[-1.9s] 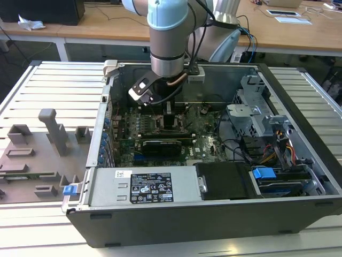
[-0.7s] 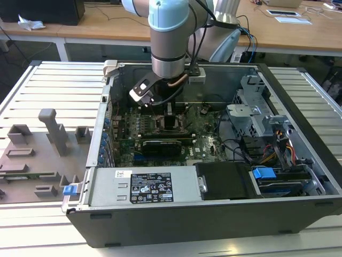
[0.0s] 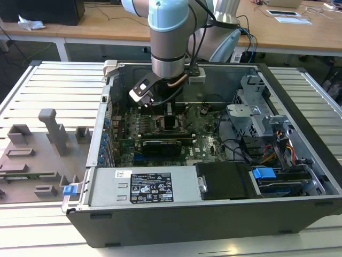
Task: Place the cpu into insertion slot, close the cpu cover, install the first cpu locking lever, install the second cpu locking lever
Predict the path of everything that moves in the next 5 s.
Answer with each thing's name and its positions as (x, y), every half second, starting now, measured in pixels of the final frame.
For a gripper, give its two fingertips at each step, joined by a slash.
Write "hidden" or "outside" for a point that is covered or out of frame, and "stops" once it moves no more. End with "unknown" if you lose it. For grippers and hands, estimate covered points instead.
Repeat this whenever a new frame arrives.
gripper: (169, 130)/(168, 120) (169, 131)/(168, 119) (169, 126)/(168, 114) (169, 121)/(168, 111) (169, 112)/(169, 110) (170, 105)/(170, 105) (170, 102)/(170, 101) (170, 102)/(170, 101) (170, 102)/(170, 101) (170, 102)/(170, 101) (174, 102)/(174, 101)

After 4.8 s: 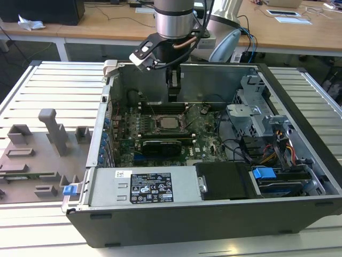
gripper: (172, 101)/(172, 101) (178, 102)/(178, 101) (187, 102)/(187, 101) (193, 102)/(193, 102) (196, 103)/(196, 103) (200, 105)/(200, 105) (207, 106)/(207, 106) (207, 110)/(207, 110) (207, 111)/(207, 111) stops

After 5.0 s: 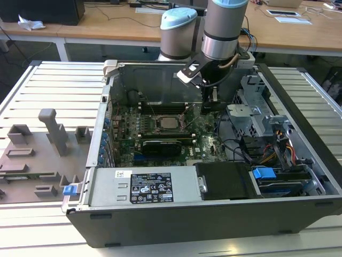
metal CPU socket cover: (189, 117) (187, 116) (186, 115) (185, 114) (184, 114) (183, 114) (182, 114) (179, 114) (175, 115) (171, 120) (170, 122)
gripper: (204, 113)/(204, 112) (200, 113)/(200, 112) (196, 113)/(196, 112) (193, 113)/(193, 112) (191, 113)/(191, 112) (190, 113)/(190, 112) (189, 113)/(189, 112) (188, 113)/(188, 112) (187, 113)/(186, 112) (185, 113)/(185, 113) (183, 113)/(183, 113)

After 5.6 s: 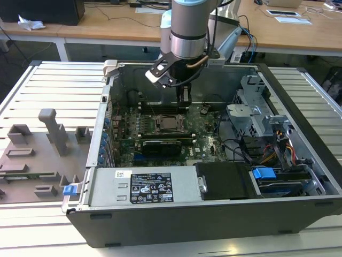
gripper: (181, 113)/(181, 113) (178, 113)/(178, 113) (176, 114)/(175, 114) (175, 116)/(175, 116) (171, 118)/(171, 117) (165, 120)/(165, 120) (160, 121)/(160, 121) (160, 122)/(160, 121) (164, 121)/(164, 121) (168, 119)/(168, 119) (169, 114)/(169, 114)

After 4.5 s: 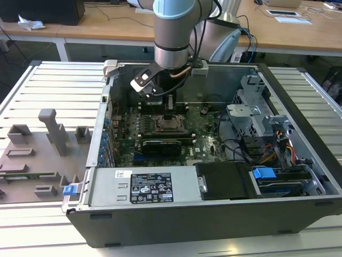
gripper: (168, 119)/(168, 119) (169, 114)/(169, 114) (170, 109)/(170, 109) (170, 106)/(170, 105) (171, 101)/(171, 101) stops

